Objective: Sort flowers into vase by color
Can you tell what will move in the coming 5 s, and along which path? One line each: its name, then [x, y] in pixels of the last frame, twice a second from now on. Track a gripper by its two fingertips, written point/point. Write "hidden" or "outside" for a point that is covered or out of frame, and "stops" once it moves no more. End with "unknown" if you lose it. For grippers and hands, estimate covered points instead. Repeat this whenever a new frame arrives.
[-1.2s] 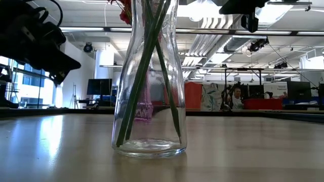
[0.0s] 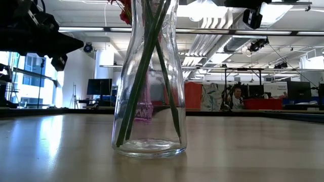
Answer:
robot's left gripper: [84, 46]/[84, 46] [85, 47]/[85, 47] [85, 47]/[85, 47] [84, 46]/[84, 46] [84, 46]/[84, 46] [82, 43]/[82, 43] [78, 40]/[78, 40] [72, 36]/[72, 36] stops
robot's right gripper: [225, 4]/[225, 4] [267, 4]/[267, 4] [280, 12]/[280, 12] [279, 34]/[279, 34] [280, 29]/[280, 29] stops

